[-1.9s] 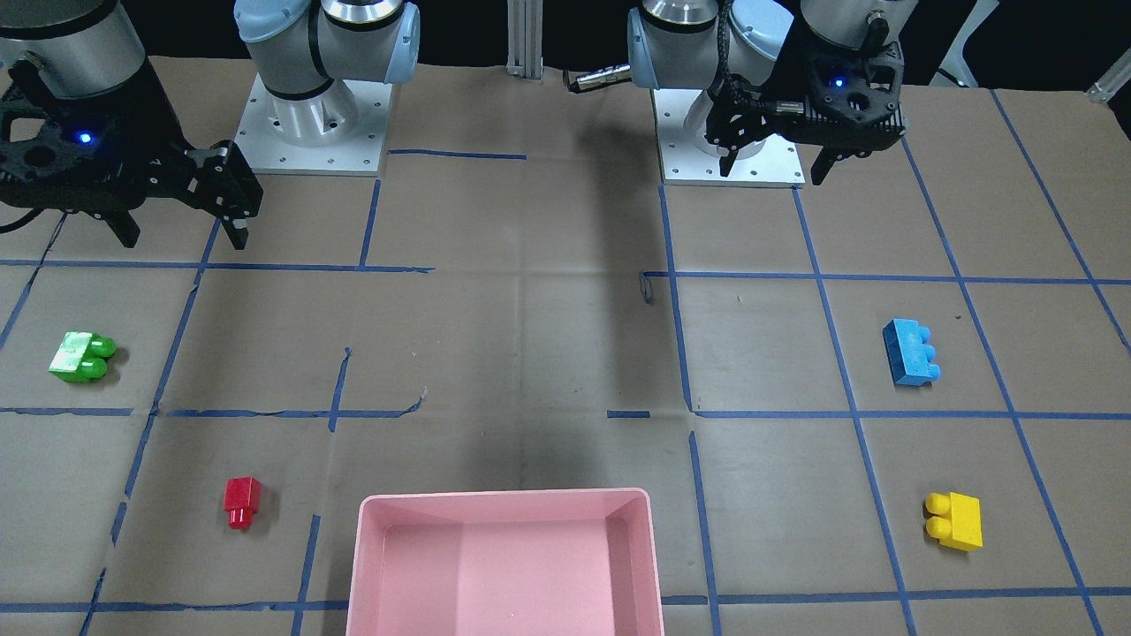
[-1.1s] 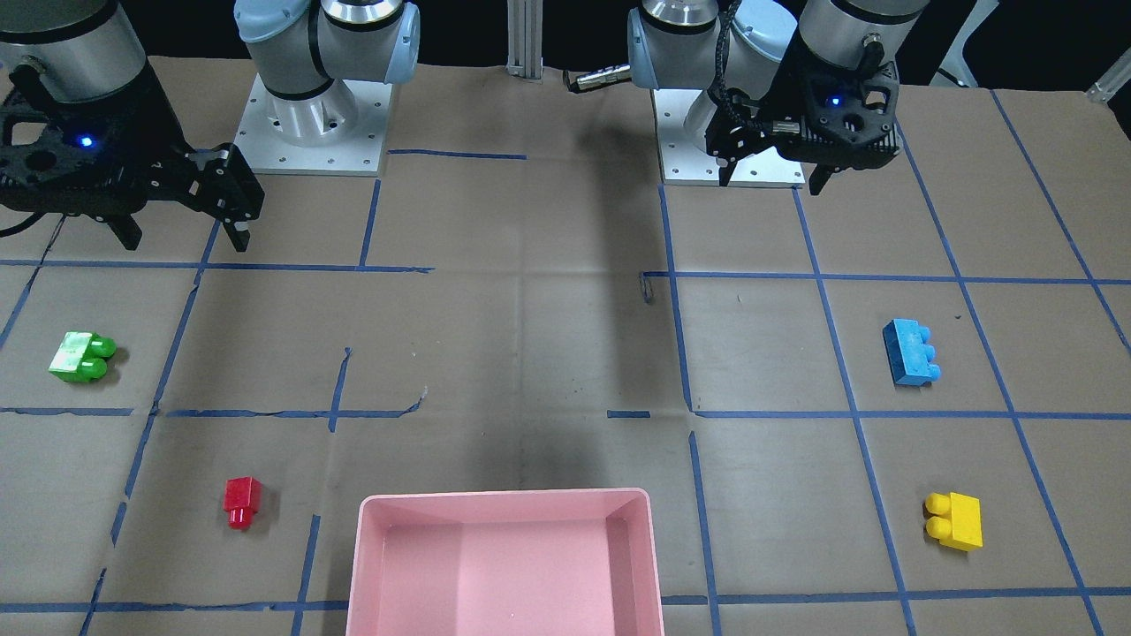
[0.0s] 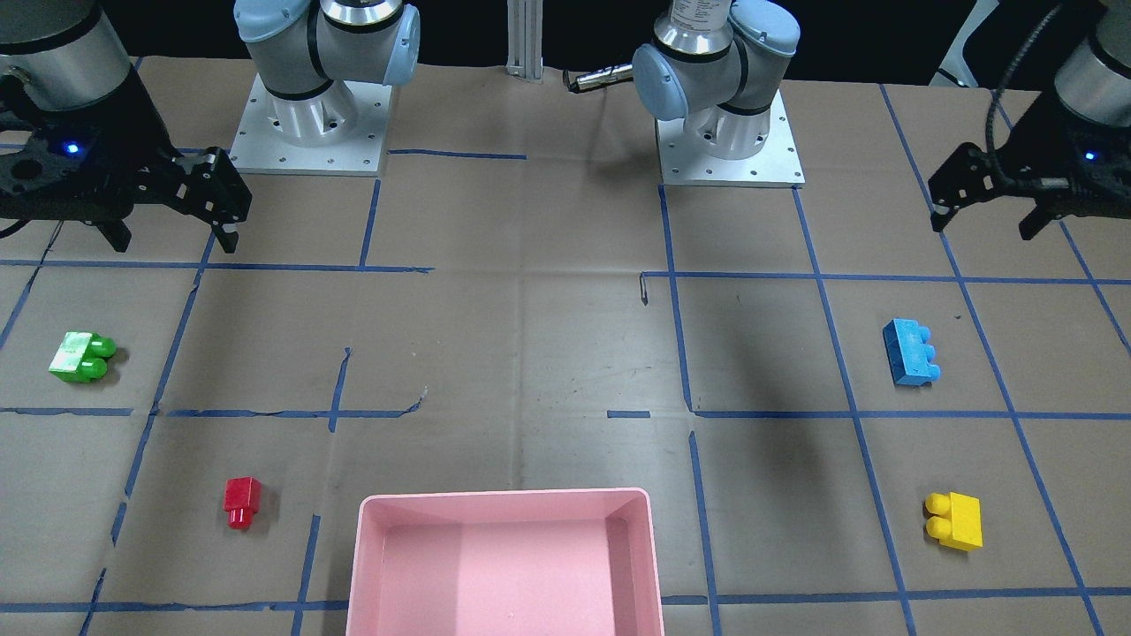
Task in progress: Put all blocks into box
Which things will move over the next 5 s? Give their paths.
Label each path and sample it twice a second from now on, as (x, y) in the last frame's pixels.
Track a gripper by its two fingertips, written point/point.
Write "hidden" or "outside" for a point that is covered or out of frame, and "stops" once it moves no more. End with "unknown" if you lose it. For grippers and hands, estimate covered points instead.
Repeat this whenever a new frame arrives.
green block: (81, 357) (81, 357) (81, 357) (81, 357) (81, 357) (81, 357) (81, 357) (79, 356) (76, 355) (60, 350) (34, 342)
blue block: (910, 352) (910, 352) (910, 352) (910, 352) (910, 352) (910, 352) (910, 352) (921, 352) (938, 352) (960, 355) (967, 375)
robot's left gripper: (1011, 236)/(929, 228) (1028, 287)/(957, 282) (981, 338)/(918, 334) (964, 363)/(906, 361) (939, 365)/(885, 363) (932, 362)/(879, 360) (931, 361)/(886, 360) (927, 363)/(892, 362) (939, 365)/(902, 364) (1002, 357)/(958, 355) (1002, 393)/(946, 389)
robot's right gripper: (230, 248)/(131, 247) (140, 246)/(41, 254) (85, 246)/outside (43, 264)/outside (70, 309)/outside (101, 347)/(38, 338) (108, 360)/(48, 351) (115, 362)/(58, 352) (116, 354)/(67, 346) (106, 348)/(80, 344) (70, 331)/(61, 329)

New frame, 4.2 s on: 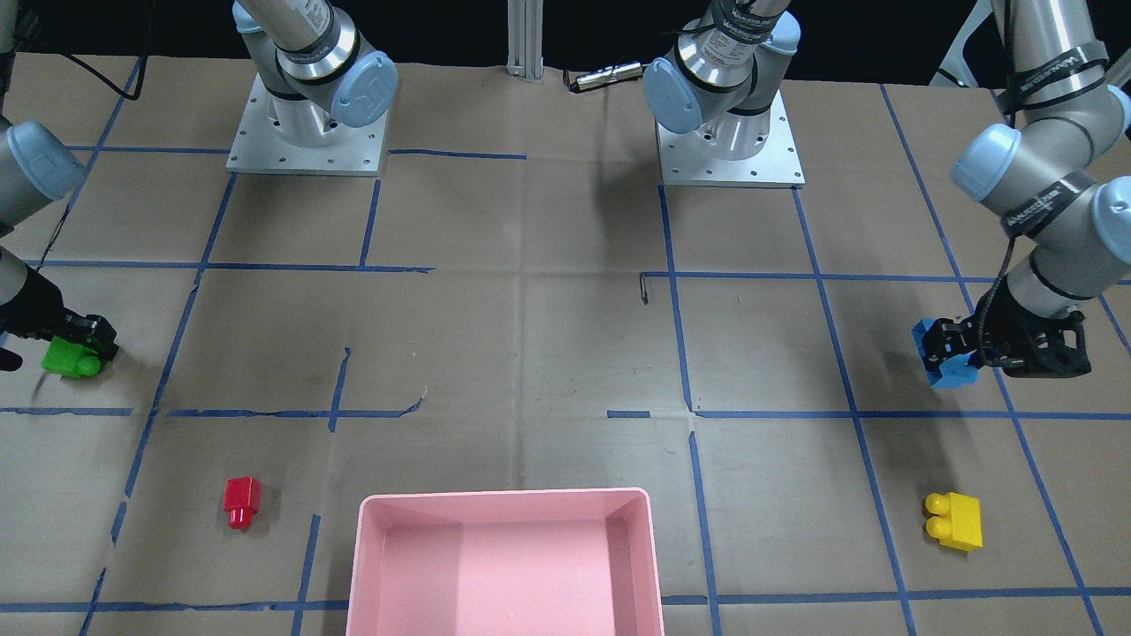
green block: (74, 355) (48, 345) (21, 344) hidden hidden (101, 473) (212, 499) (369, 534) (490, 561) stops
blue block: (945, 352) (973, 358) (899, 434) (747, 526) (644, 566) (604, 583) (588, 586) stops
robot's left gripper: (965, 365)/(925, 364) (1023, 357)/(975, 354) (947, 448)/(885, 444) (764, 556)/(700, 554) (649, 575)/(591, 580) (611, 572)/(535, 590) (730, 581)/(641, 598) (979, 581)/(886, 577) (1107, 523)/(1023, 501) (1080, 499)/(1006, 470) (1047, 524)/(975, 500)
robot's right gripper: (113, 352)/(78, 346) (83, 338)/(74, 337) (61, 330)/(52, 329) outside (6, 414)/outside (122, 453)/(110, 459) (203, 502)/(190, 510) (392, 533)/(381, 544) (512, 531)/(503, 543) (547, 503)/(509, 552) (550, 488)/(495, 560)

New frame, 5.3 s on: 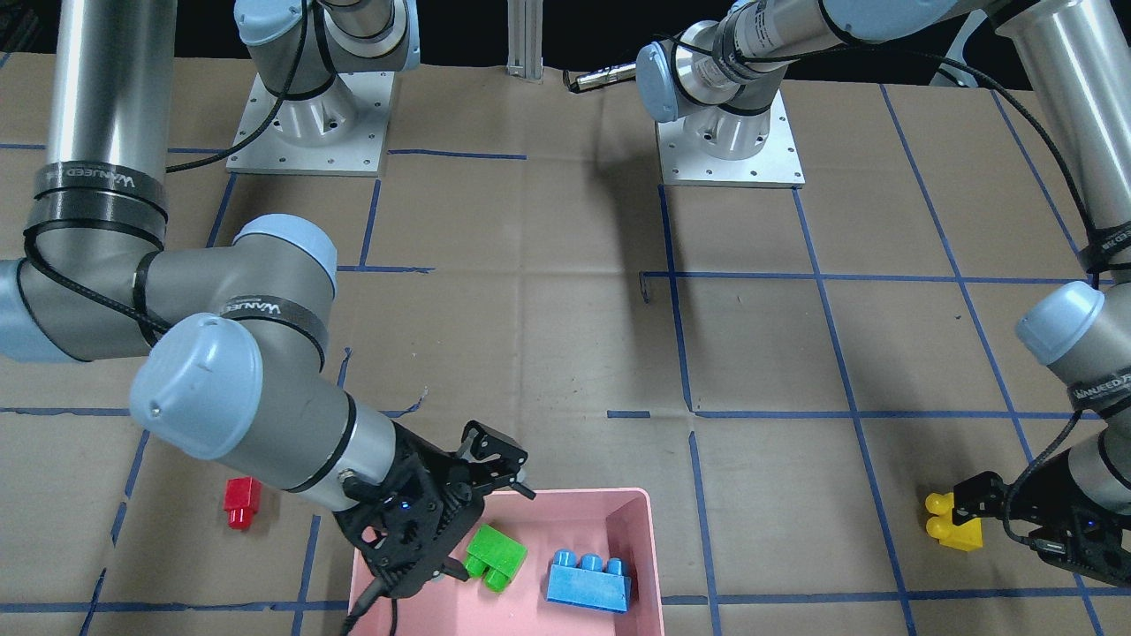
yellow block: (954, 519) (954, 519) (960, 522) (967, 525) (918, 539) (807, 564) (708, 587) (631, 603) (573, 615) hidden hidden
red block: (242, 502) (242, 502) (242, 502) (242, 502) (242, 502) (242, 502) (239, 501) (231, 501) (242, 509) (316, 547) (390, 584)
robot's left gripper: (1027, 540)/(956, 517) (999, 542)/(932, 521) (975, 530)/(914, 510) (968, 526)/(921, 511) (1003, 542)/(955, 528) (916, 572)/(858, 565) (683, 566)/(627, 575) (604, 574)/(551, 588) (619, 591)/(537, 614) (798, 544)/(707, 555) (840, 399)/(753, 396)
robot's right gripper: (519, 496)/(458, 568) (322, 500)/(231, 554) (216, 480)/(126, 503) (245, 480)/(164, 495) (268, 470)/(194, 478) (274, 481)/(202, 489) (273, 485)/(210, 492) (258, 486)/(232, 489) (231, 482)/(201, 486) (235, 501)/(203, 510) (419, 566)/(390, 584)

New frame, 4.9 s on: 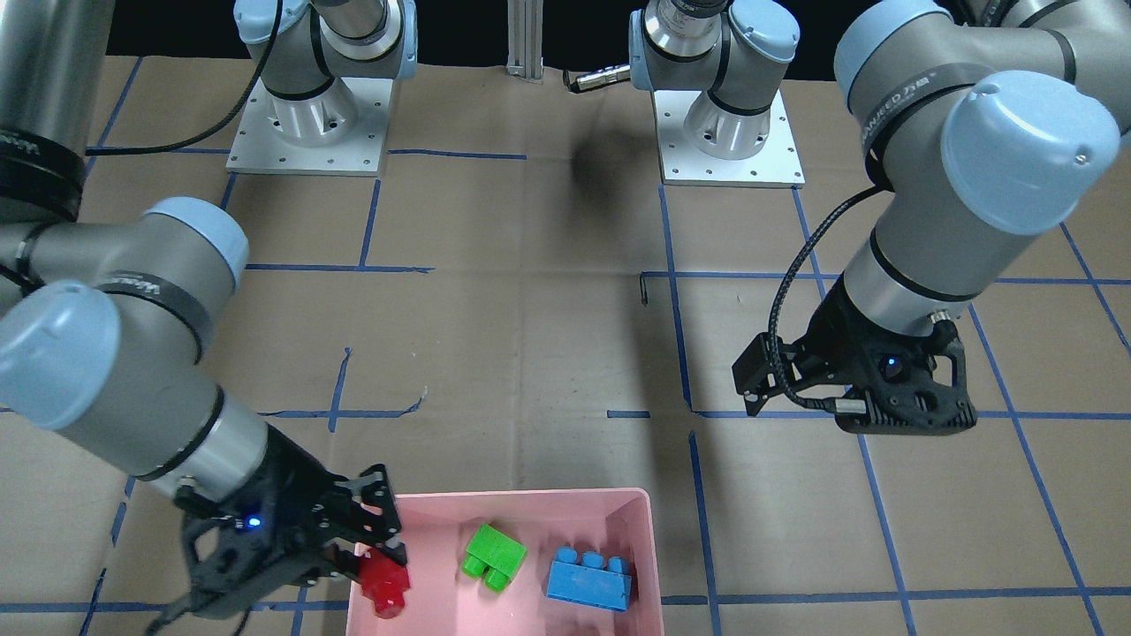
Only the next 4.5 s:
red block: (382, 581) (449, 601) (503, 615) (511, 613) (503, 621) stops
robot's left gripper: (840, 416)/(751, 414) (837, 311)/(751, 306) (827, 285)/(740, 280) (807, 278)/(720, 270) (815, 277)/(728, 270) stops
robot's right gripper: (395, 557)/(365, 574) (507, 610)/(481, 631) (518, 585)/(469, 622) (499, 530)/(432, 573) (358, 412)/(281, 437) (311, 282)/(222, 304) (334, 226)/(253, 230) (329, 225)/(249, 224) (317, 225)/(236, 222) (316, 226)/(235, 223)

